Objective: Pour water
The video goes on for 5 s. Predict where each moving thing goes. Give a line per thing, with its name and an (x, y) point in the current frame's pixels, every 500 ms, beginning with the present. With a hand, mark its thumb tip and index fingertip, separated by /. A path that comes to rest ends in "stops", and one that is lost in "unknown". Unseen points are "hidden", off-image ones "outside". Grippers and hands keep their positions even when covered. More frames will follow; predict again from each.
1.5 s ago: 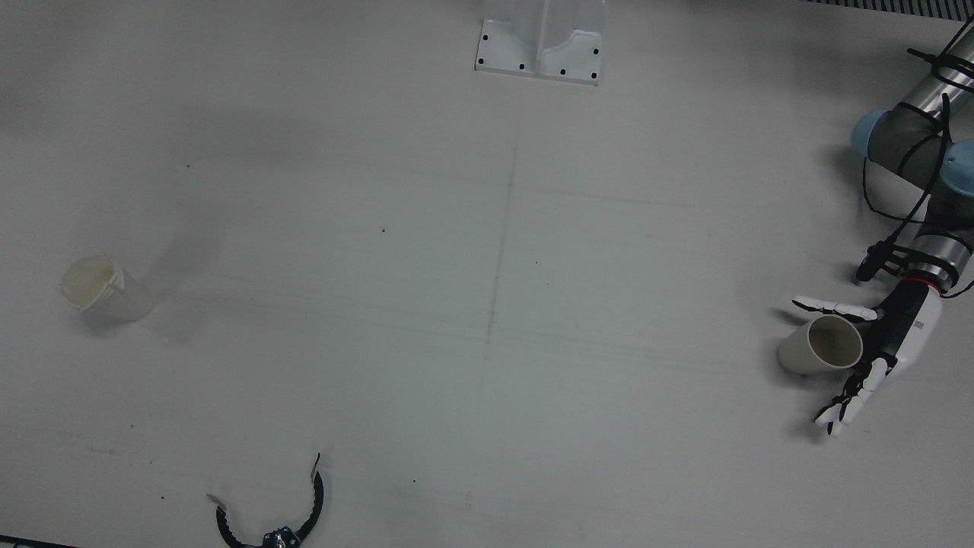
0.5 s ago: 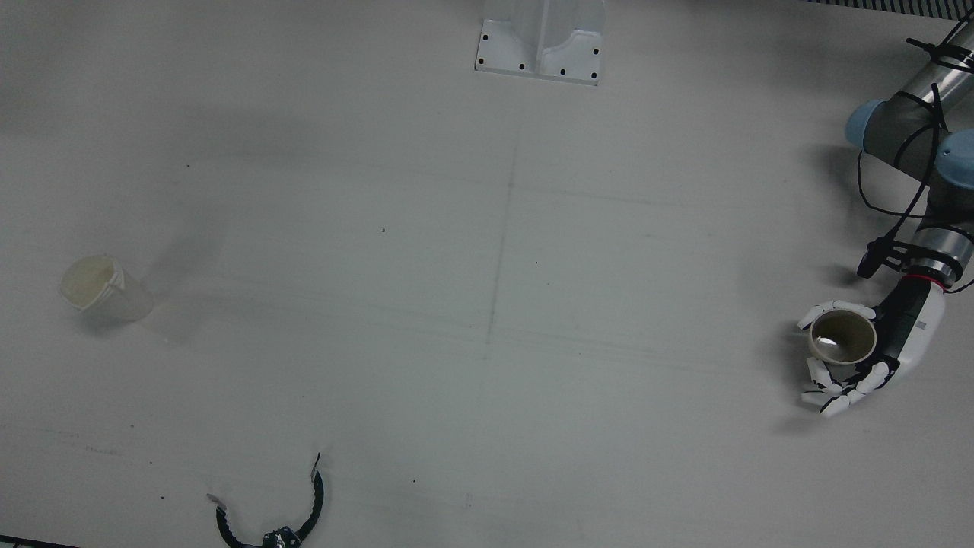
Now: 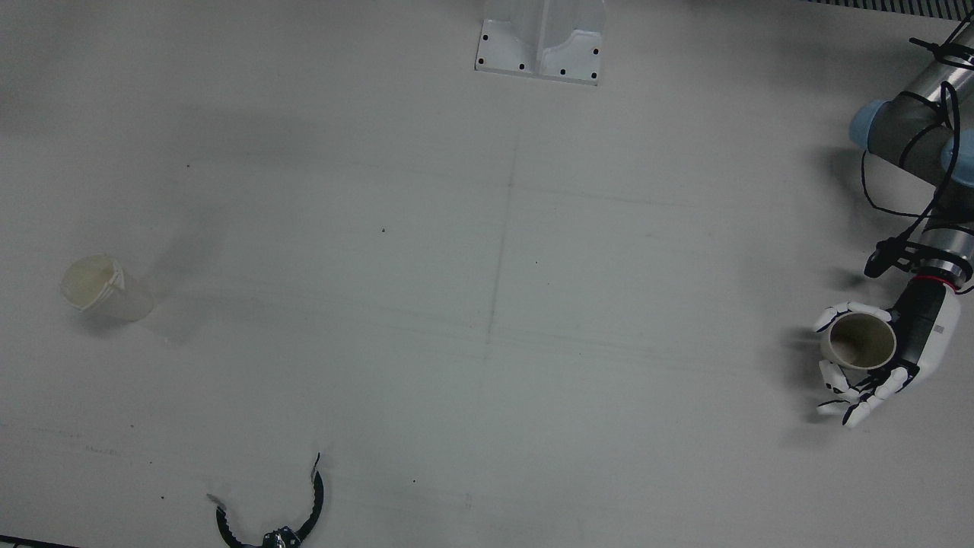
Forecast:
grey cup: (857, 344) (875, 341) (892, 338) stops
left robot hand: outside outside outside outside outside outside (82, 244)/(5, 349) (98, 244)/(24, 349) (109, 246)/(36, 350) (111, 247)/(35, 354) (113, 249)/(34, 358)
right robot hand: (816, 329)/(846, 423) (829, 326)/(846, 420) (842, 323)/(846, 417) (843, 324)/(846, 417) (844, 324)/(848, 416) (847, 323)/(851, 415) stops

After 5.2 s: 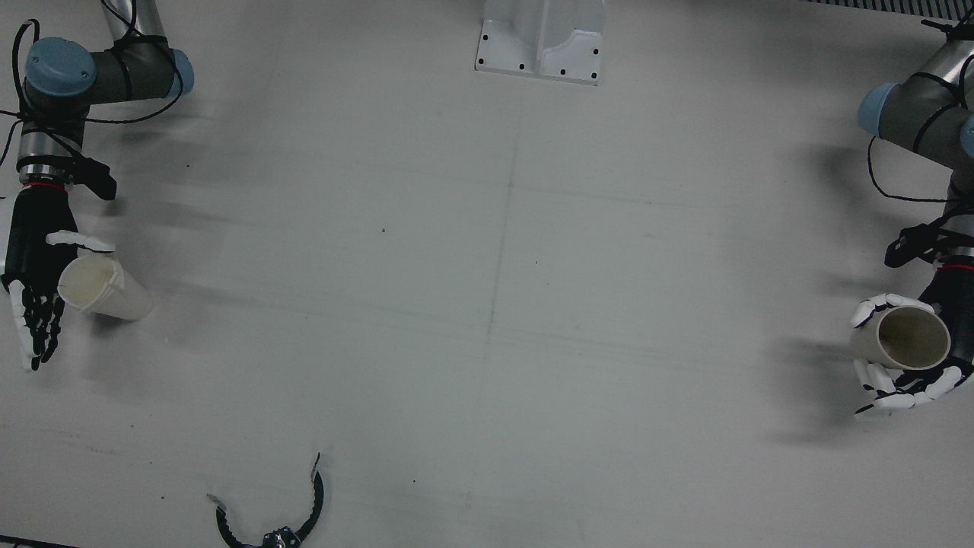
grey cup: (899, 338) (899, 338) (899, 338) (900, 338) (901, 340) (903, 341) (903, 341) (903, 341) (903, 341) (816, 333) (727, 324)
translucent plastic measuring cup: (105, 288) (105, 288) (105, 288) (105, 288) (105, 288) (105, 288) (101, 284) (98, 281) (94, 277) (78, 270) (62, 263)
left robot hand: (114, 250)/(34, 359) (121, 250)/(44, 358) (128, 250)/(55, 357) (134, 253)/(64, 355) (139, 261)/(72, 351) (143, 268)/(79, 346) (143, 264)/(85, 327) (143, 260)/(91, 309) (143, 256)/(97, 290) (138, 256)/(88, 287) (132, 257)/(78, 285)
right robot hand: (852, 323)/(857, 413) (852, 323)/(857, 413) (852, 323)/(857, 413) (853, 323)/(857, 413) (854, 325)/(858, 413) (855, 326)/(858, 414) (855, 326)/(858, 414) (855, 326)/(857, 414) (855, 326)/(857, 414) (772, 315)/(765, 395) (687, 305)/(670, 375)

